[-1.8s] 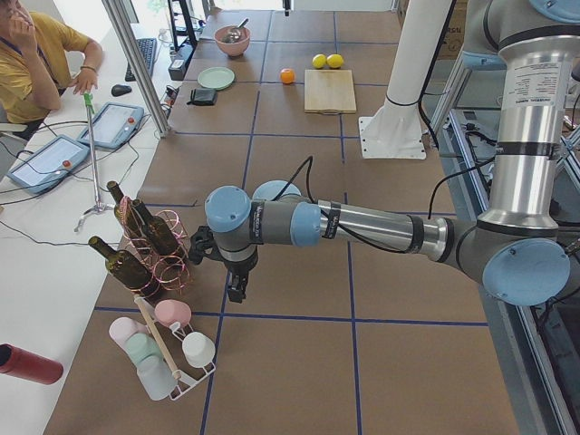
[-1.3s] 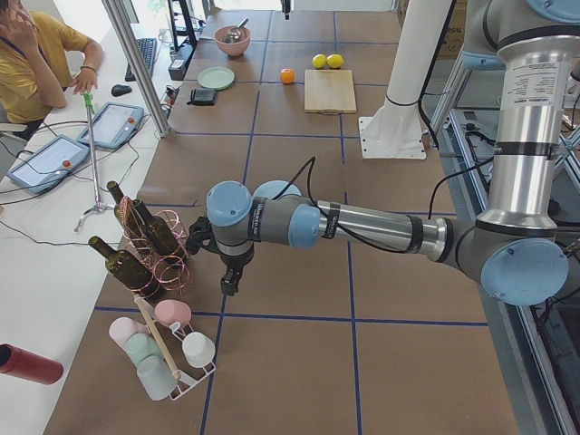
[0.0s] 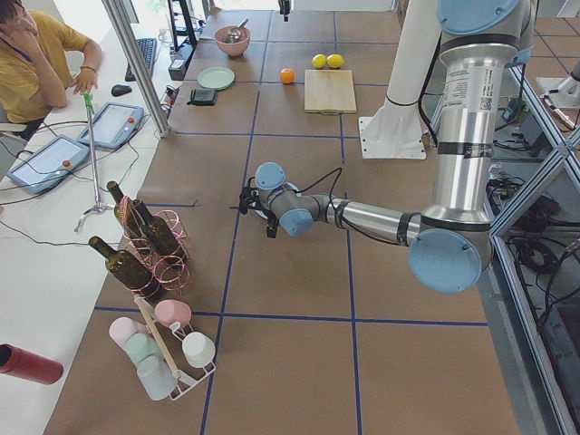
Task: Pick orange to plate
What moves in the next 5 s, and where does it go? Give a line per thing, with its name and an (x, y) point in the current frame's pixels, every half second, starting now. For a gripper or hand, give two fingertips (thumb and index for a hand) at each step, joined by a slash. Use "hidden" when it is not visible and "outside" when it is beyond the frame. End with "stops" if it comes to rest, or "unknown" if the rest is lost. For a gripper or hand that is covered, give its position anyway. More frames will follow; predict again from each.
light blue plate: (276, 199) (276, 199) (276, 200) (276, 197) (274, 168) (272, 139) (275, 135) (278, 133) stops
left gripper: (271, 237)/(273, 231) (272, 234)/(274, 228) (273, 231)/(275, 226) (273, 222)/(275, 219) (271, 191)/(273, 188) (269, 160)/(270, 157) (273, 154)/(274, 150) (277, 150)/(277, 147) stops
right gripper: (285, 22)/(285, 18) (285, 22)/(285, 18) (286, 22)/(286, 19) (286, 23)/(286, 19) (286, 23)/(286, 19) (286, 23)/(286, 19) (287, 25)/(287, 21) (287, 27)/(287, 23) (287, 36)/(287, 32) (288, 59)/(288, 55) (286, 69)/(286, 65)

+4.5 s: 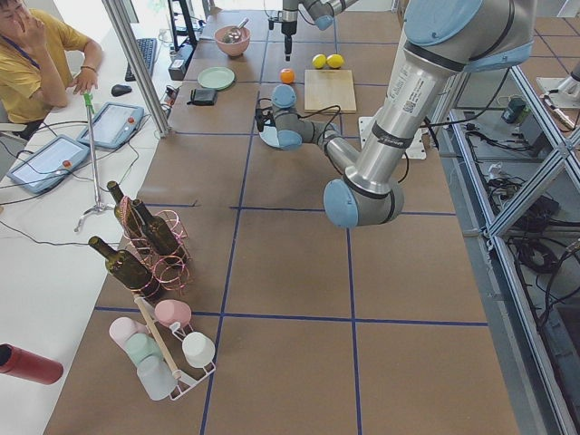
orange: (287, 76) (287, 76) (287, 76) (287, 76) (287, 76) (287, 76) hidden hidden (279, 123) (280, 125) (280, 128)
left gripper: (279, 148)/(280, 145) (279, 149)/(280, 145) (279, 149)/(280, 145) (279, 150)/(280, 145) (279, 150)/(280, 144) (279, 146)/(280, 141) (280, 139)/(281, 134) (282, 137)/(283, 132) stops
right gripper: (288, 61)/(288, 57) (286, 69)/(286, 66) (286, 74)/(287, 70) (287, 78)/(288, 73) (285, 80)/(287, 74) (282, 83)/(284, 76) (278, 88)/(280, 81) (276, 105)/(278, 99) (276, 123)/(278, 116) (275, 129)/(278, 122) (274, 132)/(277, 125)
hand on the left: (18, 24)/(17, 11) (20, 26)/(22, 15) (20, 26)/(23, 16) (20, 26)/(23, 17) (20, 26)/(22, 17) (21, 27)/(23, 17) (23, 27)/(24, 19) stops

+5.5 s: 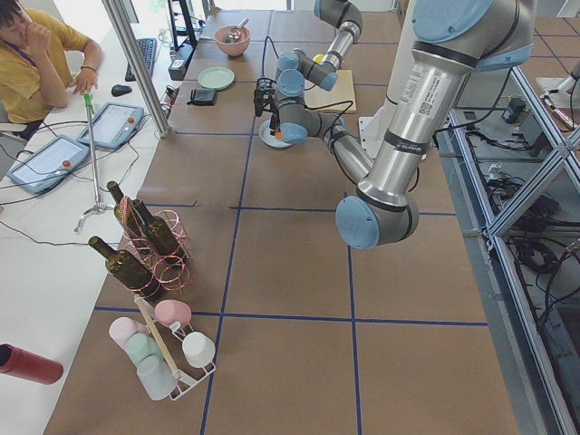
left gripper: (284, 136)/(285, 130) (281, 134)/(282, 129) (264, 166)/(266, 161) (244, 204)/(247, 198) (224, 241)/(228, 235) (220, 262)/(226, 256) (223, 277)/(229, 272) (226, 292)/(232, 288) (227, 297)/(234, 293) stops
right gripper: (273, 135)/(276, 127) (275, 117)/(277, 109) (275, 88)/(276, 82) (274, 58)/(275, 53) (273, 28)/(274, 25) (276, 18)/(276, 14) (279, 14)/(280, 11) (283, 10)/(283, 7) (286, 9)/(286, 6) stops

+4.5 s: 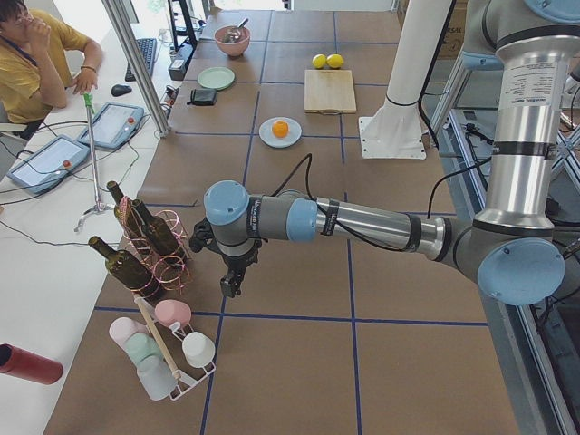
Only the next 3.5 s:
hand on the left: (27, 27)/(29, 19) (30, 28)/(34, 19) (33, 28)/(40, 19) (32, 28)/(38, 20) (30, 28)/(32, 21) (39, 36)/(52, 37) (44, 41)/(64, 47) (45, 42)/(66, 50)

